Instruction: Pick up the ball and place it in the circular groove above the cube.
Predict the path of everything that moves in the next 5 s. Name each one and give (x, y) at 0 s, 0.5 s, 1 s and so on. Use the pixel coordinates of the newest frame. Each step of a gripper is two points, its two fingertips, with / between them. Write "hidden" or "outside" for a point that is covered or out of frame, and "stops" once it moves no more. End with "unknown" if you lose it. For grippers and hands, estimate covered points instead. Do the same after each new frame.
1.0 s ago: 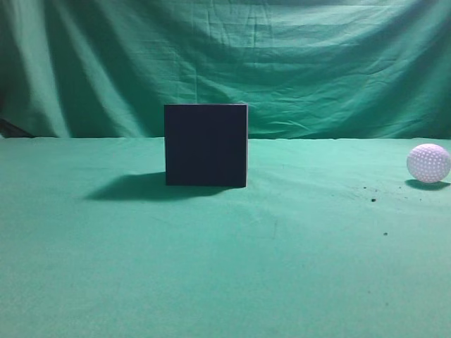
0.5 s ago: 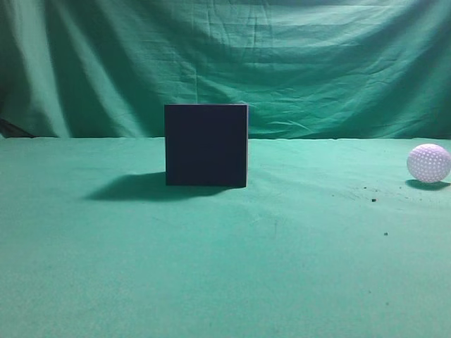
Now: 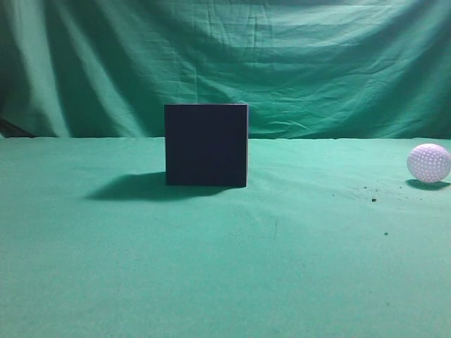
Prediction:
white dimpled ball: (428, 163) (428, 163) (428, 163) (428, 163) (428, 163) (421, 153) (408, 135) (333, 71) (225, 52) (213, 88) (211, 100)
robot's right gripper: outside outside outside outside (443, 117)/outside (401, 160)/(442, 157) (403, 168)/(429, 167) (315, 75)/(336, 76) (196, 71)/(218, 74) (191, 93)/(217, 95) (191, 50)/(225, 55)

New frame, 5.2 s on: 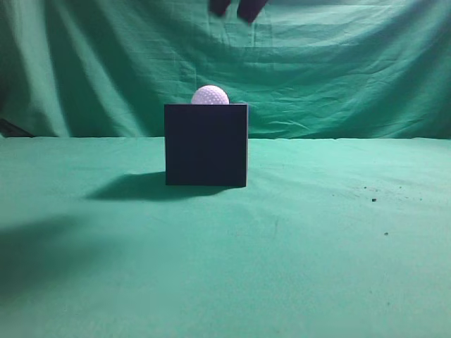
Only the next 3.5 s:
robot's right gripper: (218, 10)/(237, 15) outside outside stops

